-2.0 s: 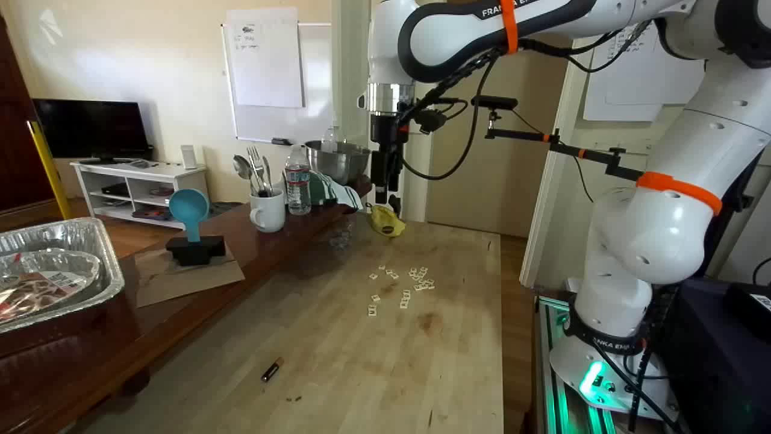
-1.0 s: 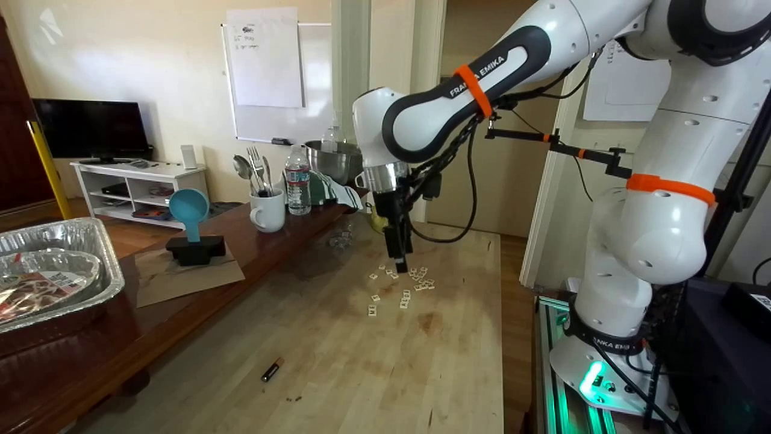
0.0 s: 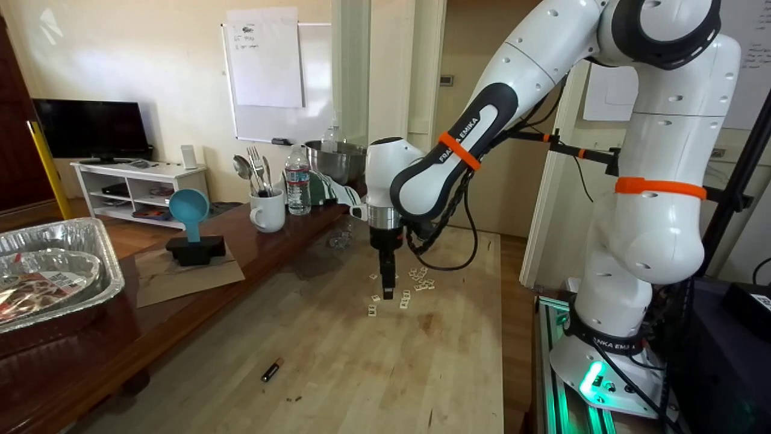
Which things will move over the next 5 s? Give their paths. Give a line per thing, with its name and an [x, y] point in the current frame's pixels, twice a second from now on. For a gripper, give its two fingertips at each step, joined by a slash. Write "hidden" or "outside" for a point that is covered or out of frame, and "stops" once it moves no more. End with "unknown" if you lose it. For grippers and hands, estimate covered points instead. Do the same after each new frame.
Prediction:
small white letter tile: [404, 306] [404, 306] [404, 306] [404, 306] [404, 306] [404, 306] [403, 308] [396, 321] [393, 329] stops
small white letter tile: [405, 301] [405, 301] [405, 301] [405, 301] [405, 301] [405, 301] [403, 303] [396, 315] [390, 323] stops
gripper: [386, 277]/[389, 297] [387, 281]/[390, 296] [395, 292]/[395, 295] [398, 297]/[398, 298] [400, 300]/[400, 300] [399, 299]/[399, 299] [400, 300]/[400, 301] [393, 314]/[393, 314] [384, 321]/[384, 321] [379, 294]/[379, 294] [394, 274]/[394, 274]

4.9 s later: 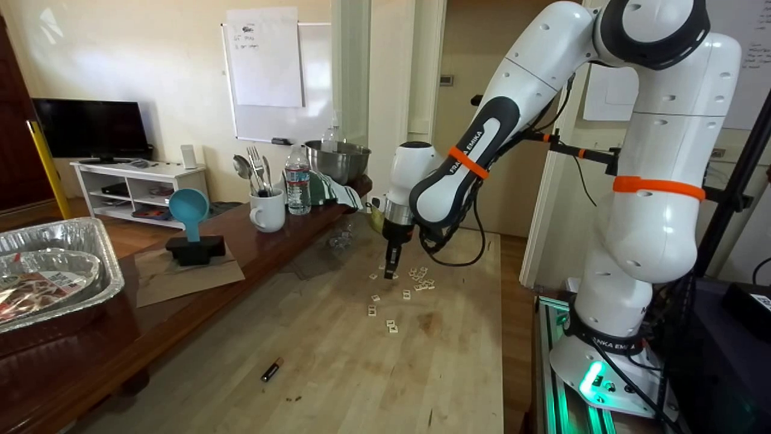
gripper: [388, 277]/[388, 277] [409, 272]/[409, 272] [417, 274]/[417, 274] [421, 270]/[421, 270] [418, 270]/[418, 270] [421, 275]/[421, 275] [418, 275]/[418, 275] [402, 282]/[402, 282] [391, 285]/[391, 285] [385, 291]/[385, 292] [386, 296]/[386, 296]

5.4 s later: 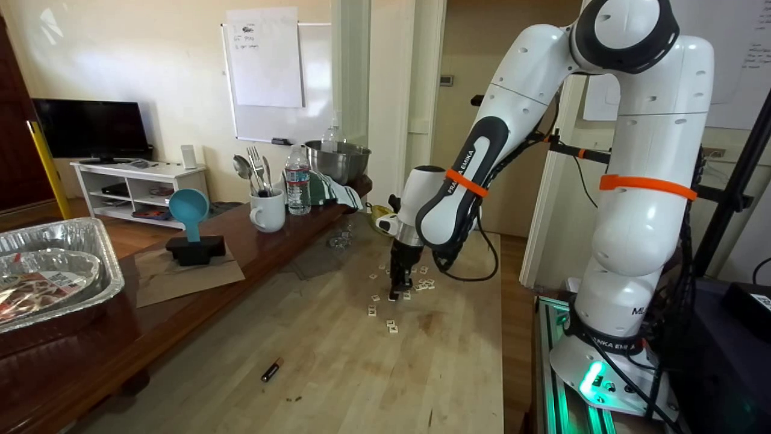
gripper: [393, 298]/[393, 298] [399, 299]/[399, 299] [401, 299]/[401, 299] [402, 300]/[402, 300] [404, 300]/[404, 300] [406, 301]/[406, 301] [407, 302]/[407, 302] [411, 303]/[411, 303] [414, 302]/[414, 302] stops

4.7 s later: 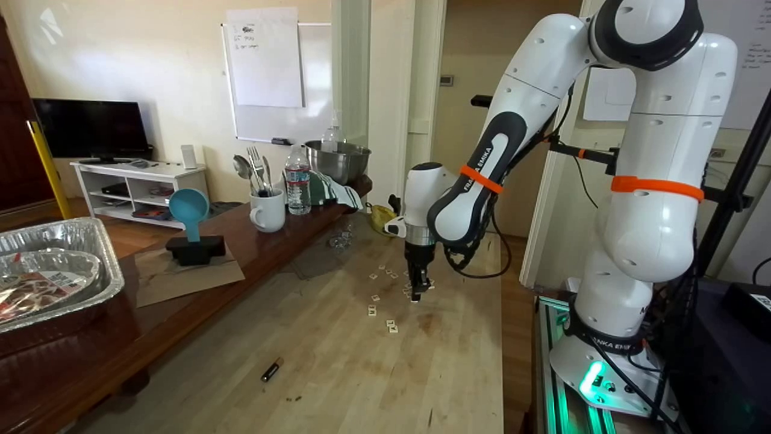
gripper: [416, 299]/[416, 299] [416, 299]/[416, 299] [414, 294]/[414, 294] [409, 287]/[409, 287] [404, 289]/[404, 290] [405, 288]/[405, 288] [414, 280]/[414, 280] [409, 276]/[409, 276] [402, 283]/[402, 284] [404, 290]/[405, 290] [408, 293]/[408, 293]

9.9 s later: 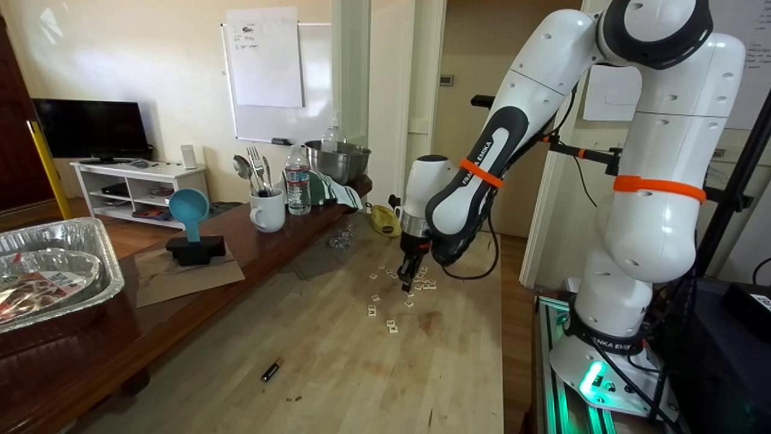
gripper: [406, 290]/[406, 290] [411, 288]/[411, 288] [410, 290]/[410, 290] [407, 294]/[407, 294] [405, 296]/[405, 296] [406, 294]/[406, 294] [401, 282]/[401, 282] [392, 290]/[392, 290] [371, 303]/[371, 303] [360, 319]/[360, 319] [358, 315]/[358, 315]

